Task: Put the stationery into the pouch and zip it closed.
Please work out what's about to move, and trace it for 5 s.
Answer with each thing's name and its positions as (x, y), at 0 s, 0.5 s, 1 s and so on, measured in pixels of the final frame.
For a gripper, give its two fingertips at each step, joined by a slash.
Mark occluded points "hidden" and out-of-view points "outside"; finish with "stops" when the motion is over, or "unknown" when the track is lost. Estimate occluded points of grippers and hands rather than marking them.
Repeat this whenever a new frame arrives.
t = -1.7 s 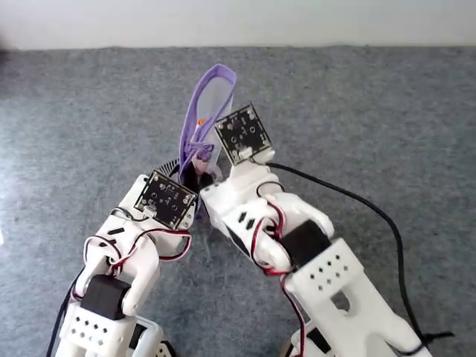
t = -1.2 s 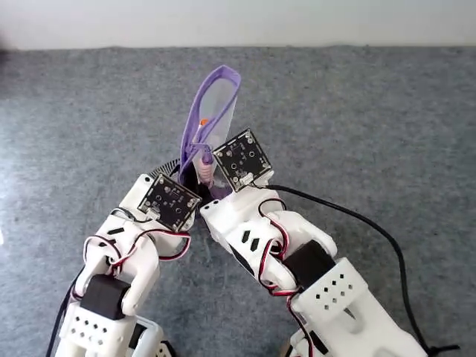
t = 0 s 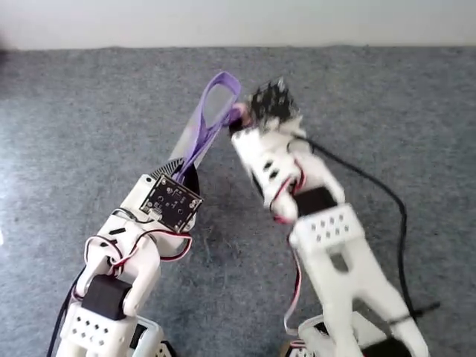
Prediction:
translucent purple zipper pouch: (202, 134) (212, 136) (223, 138) (214, 139) (194, 142) (182, 147) (186, 148) (195, 152) (205, 149) (214, 153) (238, 164)
left gripper: (184, 158)/(191, 160) (180, 167)/(187, 170) (176, 176)/(182, 179) (174, 174)/(203, 188) (169, 168)/(222, 190) (159, 167)/(212, 180) (160, 160)/(203, 171) (167, 161)/(201, 169) (177, 161)/(193, 164) (188, 164)/(201, 166) (184, 162)/(211, 172)
right gripper: (235, 120)/(242, 115) (255, 99)/(262, 95) (274, 78)/(281, 75) (256, 83)/(263, 80) (221, 107)/(228, 103) (205, 128)/(211, 124) (207, 139)/(213, 136) (219, 145)/(226, 142) (252, 110)/(260, 107) (280, 86)/(287, 83) (314, 87)/(321, 84)

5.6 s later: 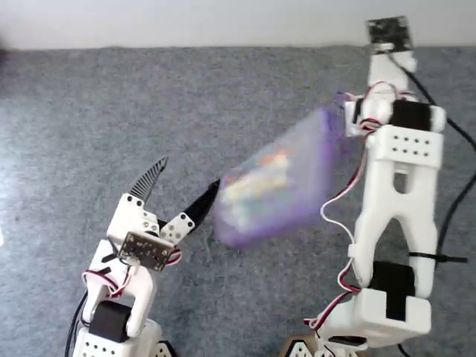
translucent purple zipper pouch: (277, 182) (285, 205) (286, 217) stops
left gripper: (167, 156)/(221, 178) (135, 164)/(182, 177) (116, 178)/(155, 182) (133, 198)/(168, 199) (139, 212)/(173, 213) (140, 225)/(174, 226) (141, 232)/(175, 234) stops
right gripper: (359, 105)/(367, 104) (363, 152)/(373, 152) (351, 185)/(374, 187) (344, 213)/(375, 216) (337, 227)/(368, 231) (329, 238)/(359, 242) (329, 256)/(354, 259) stops

